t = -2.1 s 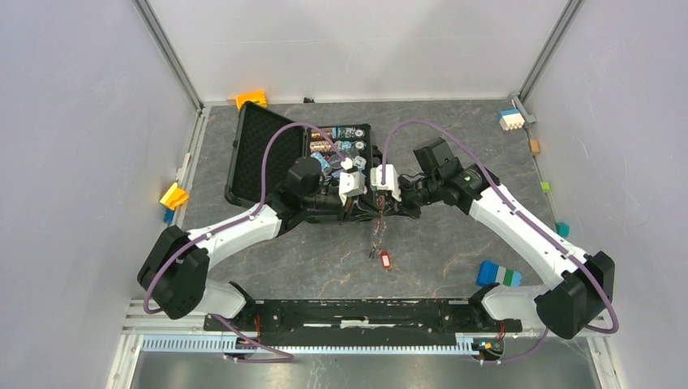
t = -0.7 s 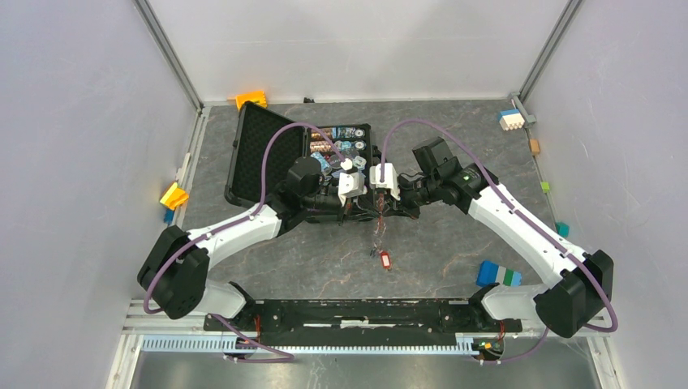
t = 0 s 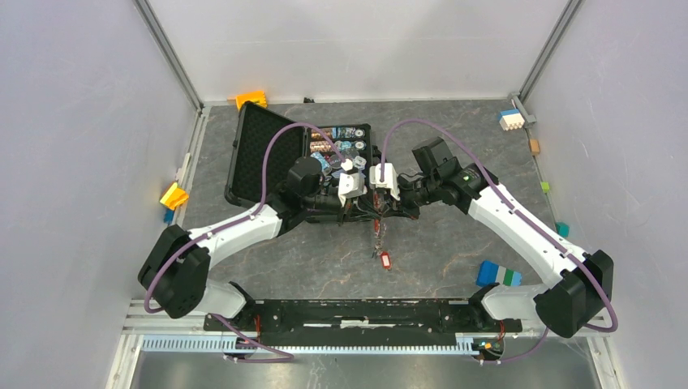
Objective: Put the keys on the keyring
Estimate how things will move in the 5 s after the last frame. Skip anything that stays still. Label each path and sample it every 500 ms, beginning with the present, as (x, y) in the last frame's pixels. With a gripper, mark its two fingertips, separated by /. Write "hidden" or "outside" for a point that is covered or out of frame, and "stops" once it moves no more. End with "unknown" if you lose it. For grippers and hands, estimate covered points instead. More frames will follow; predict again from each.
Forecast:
keyring with red handle and keys: (377, 224) (378, 224) (368, 231) (357, 238) (349, 245) (350, 250) (355, 250) (354, 248) (357, 241) (359, 239) (362, 235)
robot's left gripper: (380, 216)/(380, 216) (380, 216)/(380, 216) (372, 210)/(372, 210) (354, 225)/(354, 225) (345, 246)/(345, 246) (346, 247)/(346, 247) (348, 246)/(348, 246) (349, 245)/(349, 245) (354, 238)/(354, 238) (358, 232)/(358, 232) (360, 229)/(360, 229)
robot's right gripper: (382, 214)/(382, 214) (382, 214)/(382, 214) (393, 212)/(393, 198) (395, 226)/(395, 214) (394, 231)/(393, 220) (393, 234)/(391, 224) (394, 239)/(392, 229) (392, 235)/(390, 225) (385, 227)/(383, 217) (375, 228)/(372, 218) (370, 229)/(367, 221)

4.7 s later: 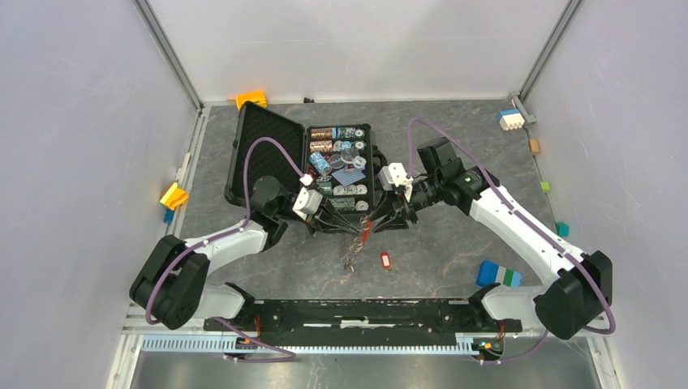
keyring with red handle and keys: (360, 239) (363, 232) (369, 229) (364, 234) (366, 224) (367, 218) (368, 216) (369, 215) (370, 221) (370, 222) (366, 235)
robot's left gripper: (359, 231)/(359, 231) (361, 228)/(361, 228) (364, 221)/(361, 229) (363, 212)/(362, 220) (366, 215)/(365, 222) (368, 215)/(368, 217) (370, 213)/(370, 213) (368, 204)/(368, 204) (368, 207)/(368, 207) (369, 214)/(369, 214) (364, 229)/(364, 229)
robot's right gripper: (372, 230)/(369, 220) (368, 225)/(367, 223) (368, 217)/(368, 217) (368, 214)/(368, 214) (368, 213)/(368, 213) (368, 212)/(368, 212) (369, 213)/(369, 209) (382, 209)/(381, 198) (378, 216)/(376, 207) (374, 219)/(372, 212) (373, 225)/(371, 219)

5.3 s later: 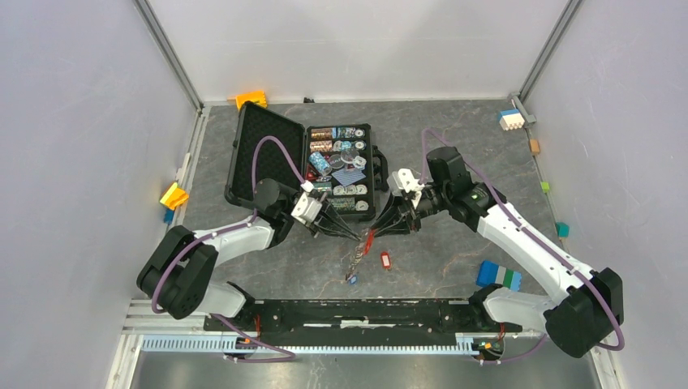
keyring with red handle and keys: (361, 249) (359, 240) (356, 230) (354, 221) (345, 226) stops
robot's left gripper: (360, 238)/(360, 238) (362, 233)/(362, 233) (362, 216)/(362, 216) (353, 216)/(353, 216) (341, 216)/(341, 216) stops
robot's right gripper: (372, 234)/(370, 228) (375, 228)/(373, 221) (392, 210)/(392, 200) (399, 255)/(398, 246) (395, 267)/(393, 260) (392, 273)/(389, 265) (390, 274)/(387, 264) (383, 270)/(381, 258) stops

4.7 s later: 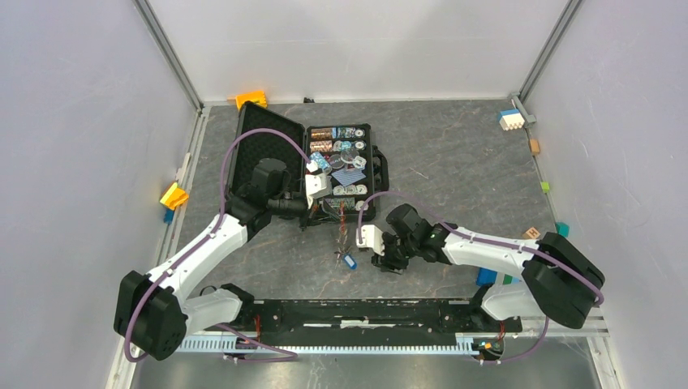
robot's right gripper: (381, 269)/(381, 257) (385, 260)/(385, 252) (384, 265)/(385, 252) (385, 268)/(385, 257) (384, 264)/(384, 261) (384, 262)/(384, 255) (381, 267)/(381, 259) (378, 263)/(379, 257) (377, 264)/(377, 258) (374, 264)/(374, 261) (377, 256)/(377, 256)

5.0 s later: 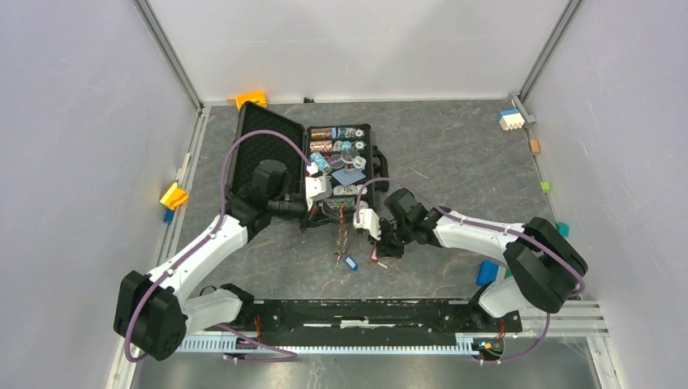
keyring with red handle and keys: (343, 231) (343, 231) (342, 231) (342, 231) (342, 231) (342, 231) (342, 231) (346, 229) (352, 227) (357, 228) (361, 225)
key with red tag: (376, 259) (376, 259) hidden hidden hidden hidden hidden (372, 233) (371, 225) (369, 218) (369, 216)
robot's left gripper: (340, 220)/(340, 220) (340, 221)/(340, 221) (339, 221)/(339, 221) (338, 221)/(338, 221) (338, 222)/(338, 222) (338, 222)/(338, 222) (338, 222)/(338, 222) (341, 219)/(341, 219) (353, 218)/(353, 218) (356, 219)/(356, 219) (358, 215)/(358, 215)
robot's right gripper: (377, 254)/(377, 254) (379, 261)/(375, 247) (377, 269)/(372, 258) (372, 265)/(368, 256) (373, 267)/(369, 259) (371, 263)/(370, 261) (369, 261)/(369, 261) (370, 238)/(370, 238) (369, 217)/(369, 217) stops

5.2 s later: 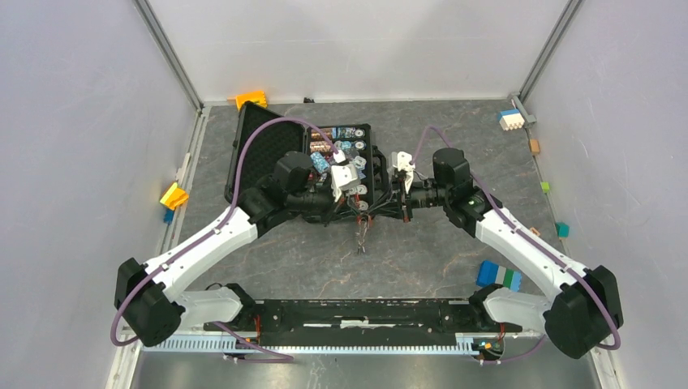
robot's right gripper: (368, 211)/(368, 211) (365, 202)/(365, 202) (366, 198)/(366, 198) (367, 194)/(367, 194) (366, 198)/(366, 198) (367, 200)/(367, 200) (369, 200)/(369, 200) (369, 202)/(369, 202) (369, 203)/(369, 203) (369, 206)/(369, 206) (370, 210)/(370, 210)

